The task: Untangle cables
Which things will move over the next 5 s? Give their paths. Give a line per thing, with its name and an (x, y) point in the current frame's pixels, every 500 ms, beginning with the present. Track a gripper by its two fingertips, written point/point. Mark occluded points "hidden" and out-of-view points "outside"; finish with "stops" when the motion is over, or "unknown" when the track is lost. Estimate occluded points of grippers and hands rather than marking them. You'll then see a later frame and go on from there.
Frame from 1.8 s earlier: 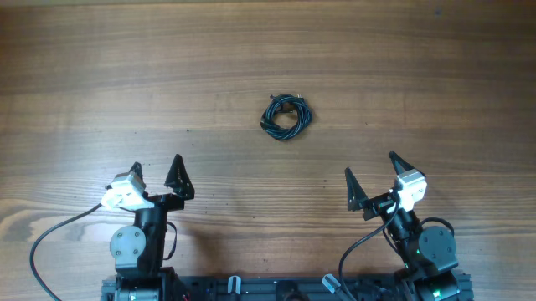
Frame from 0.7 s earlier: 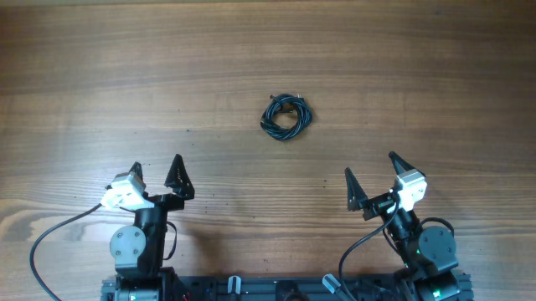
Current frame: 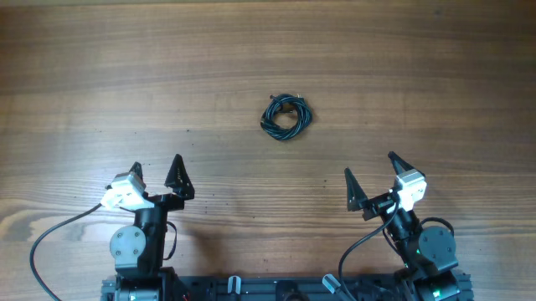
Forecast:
robot's left gripper: (139, 163)/(177, 156) (139, 163)/(177, 156) (151, 160)/(189, 158) (153, 130)/(193, 126) (153, 104)/(195, 99) (155, 102)/(197, 98) (158, 101)/(197, 93) stops
robot's right gripper: (347, 169)/(389, 153) (347, 170)/(390, 151) (339, 177)/(381, 150) (343, 150)/(390, 116) (313, 113)/(351, 79) (288, 89)/(323, 73) (295, 104)/(323, 105) (294, 115)/(319, 118) (294, 124)/(317, 126) (298, 124)/(313, 126) (303, 125)/(307, 125)

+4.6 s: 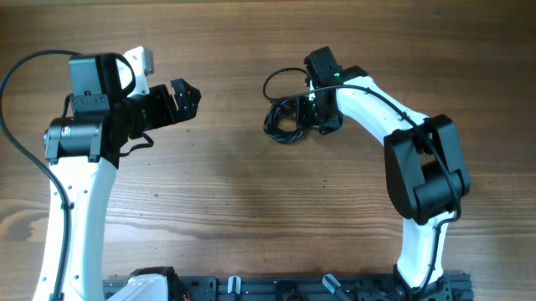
coiled black cable bundle: (288, 120) (278, 116) (267, 112) (259, 109) (259, 109) (258, 109) (263, 105) (268, 102) (272, 99) (280, 98) (278, 101)
robot's left gripper: (160, 104)/(198, 94) (160, 104)/(198, 94) (175, 101)/(208, 91) (223, 98)/(250, 91) (229, 95)/(254, 88) (225, 87)/(251, 80) (227, 89)/(238, 74) (248, 98)/(254, 88) (253, 88)/(253, 87) (245, 68)/(245, 68) (207, 66)/(207, 65)
robot's right gripper: (299, 124)/(312, 126) (302, 121)/(307, 121) (282, 104)/(286, 103) (272, 107)/(276, 106) (272, 107)/(276, 107) (273, 108)/(276, 107) (280, 105)/(283, 104) (283, 103)/(287, 103) (287, 102)/(291, 102) (291, 98)/(295, 98) (293, 101)/(297, 101)

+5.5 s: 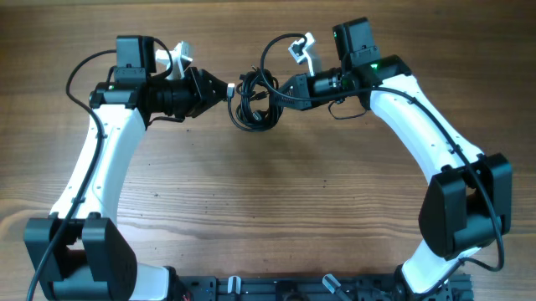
coiled black cable bundle: (258, 100) (260, 98) (265, 96) (270, 95) (275, 94) (273, 94) (269, 94) (269, 109) (267, 110) (274, 113) (285, 124)
robot's left gripper: (223, 96)/(231, 89) (211, 103)/(221, 95) (240, 109)/(250, 100) (247, 100)/(252, 95) (251, 104)/(255, 100) (252, 113)/(256, 108) (251, 100)/(255, 96) (252, 104)/(257, 100) (267, 106)/(267, 105) (278, 111)/(278, 111) (250, 115)/(250, 115)
robot's right gripper: (271, 100)/(274, 99) (275, 99)/(278, 99) (283, 96)/(287, 96) (288, 96)/(291, 96) (290, 95)/(293, 96) (289, 96)/(292, 96) (283, 99)/(286, 99) (278, 102)/(279, 102) (273, 105)/(274, 105) (275, 101)/(276, 101) (300, 105)/(301, 105)

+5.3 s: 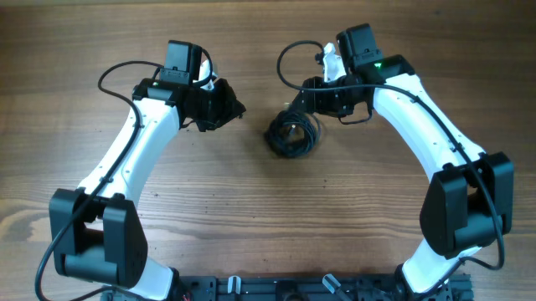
coiled black cable bundle: (292, 133) (292, 132) (292, 132) (292, 132) (294, 128) (296, 122) (298, 115) (305, 122) (313, 133) stops
robot's left gripper: (241, 111)/(244, 108) (264, 125)/(268, 123) (284, 133)/(297, 130) (274, 119)/(294, 118) (273, 119)/(293, 117) (249, 117)/(269, 108) (245, 93)/(263, 79) (251, 101)/(268, 87) (242, 109)/(260, 95) (245, 109)/(262, 100) (292, 126)/(311, 134)
robot's right gripper: (294, 106)/(313, 108) (316, 101)/(339, 107) (316, 103)/(339, 109) (312, 109)/(329, 107) (305, 115)/(311, 114) (304, 118)/(304, 118) (303, 82)/(303, 82) (329, 97)/(329, 97) (317, 109)/(317, 109) (308, 83)/(331, 94) (329, 97)/(353, 106)

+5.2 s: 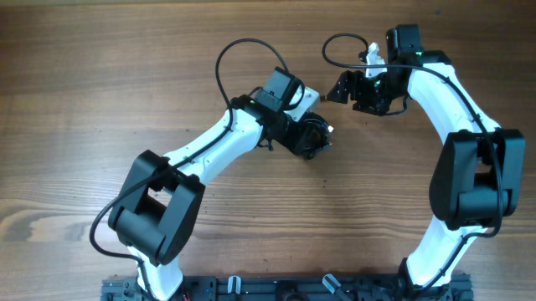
coiled black cable bundle: (312, 136) (311, 136) (309, 135) (302, 122) (289, 101) (284, 91) (281, 86) (270, 85) (287, 106) (292, 115) (292, 115)
robot's left gripper: (295, 128)/(311, 139) (300, 136)/(310, 145) (301, 138)/(310, 145) (302, 117)/(302, 117) (286, 100)/(287, 100) (283, 93)/(284, 93) (284, 86)/(284, 86) (262, 77)/(262, 77) (226, 74)/(226, 74) (212, 86)/(212, 86) (265, 127)/(277, 130)
robot's right gripper: (329, 98)/(353, 106) (329, 98)/(353, 106) (329, 98)/(353, 106) (325, 97)/(346, 104) (316, 86)/(327, 92) (294, 85)/(308, 90) (293, 85)/(301, 89) (280, 80)/(281, 81) (290, 99)/(292, 100) (305, 111)/(307, 112) (305, 111)/(307, 112)

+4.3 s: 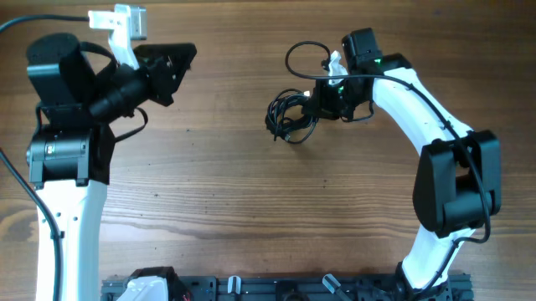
coiled black cable bundle: (292, 115) (292, 115) (293, 115) (293, 116) (290, 119) (293, 117) (296, 114) (294, 112) (283, 106) (273, 86) (269, 76)
robot's left gripper: (195, 49)/(195, 49) (249, 118)/(255, 118) (272, 125)/(283, 127) (275, 124)/(275, 124) (253, 114)/(253, 114) (209, 105)/(210, 105) (263, 102)/(281, 99) (286, 112)/(288, 112) (246, 99)/(246, 99) (238, 121)/(238, 121) (234, 110)/(248, 106)
robot's right gripper: (305, 111)/(307, 112) (305, 111)/(307, 112) (305, 112)/(307, 112) (304, 112)/(307, 112) (298, 115)/(300, 116) (323, 111)/(326, 112) (308, 109)/(311, 109) (307, 109)/(309, 110) (297, 103)/(299, 104) (273, 58)/(273, 58) (278, 54)/(278, 55)

